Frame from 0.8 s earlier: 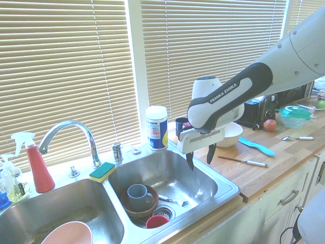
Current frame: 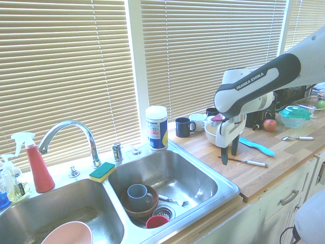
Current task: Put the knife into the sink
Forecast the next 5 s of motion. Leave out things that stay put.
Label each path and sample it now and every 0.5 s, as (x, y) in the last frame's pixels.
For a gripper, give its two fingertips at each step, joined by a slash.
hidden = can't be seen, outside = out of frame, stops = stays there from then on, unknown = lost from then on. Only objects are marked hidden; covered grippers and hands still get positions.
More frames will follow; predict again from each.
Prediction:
silver knife: (244, 161) (244, 161) (244, 161) (244, 161) (244, 161) (244, 161) (244, 161) (244, 160) (227, 157) (211, 154) (184, 163)
robot gripper: (225, 165)/(234, 156) (247, 164)/(255, 155) (249, 165)/(256, 156) (252, 166)/(258, 157) (255, 167)/(261, 158) (254, 169)/(260, 161) (254, 168)/(258, 163) (254, 166)/(256, 164) (235, 163)/(238, 161) (216, 161)/(220, 159) (187, 170)/(191, 168)

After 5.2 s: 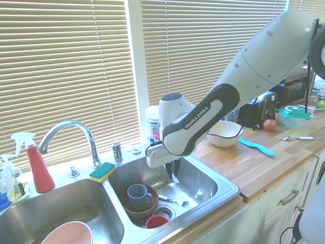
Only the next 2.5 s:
silver knife: (169, 171) (165, 187) (167, 195) (167, 202) (168, 204) (168, 205)
robot gripper: (171, 178)/(175, 176) (166, 194)/(170, 193) (169, 203)/(173, 201) (169, 208)/(172, 207) (167, 210)/(173, 208) (163, 203)/(175, 200)

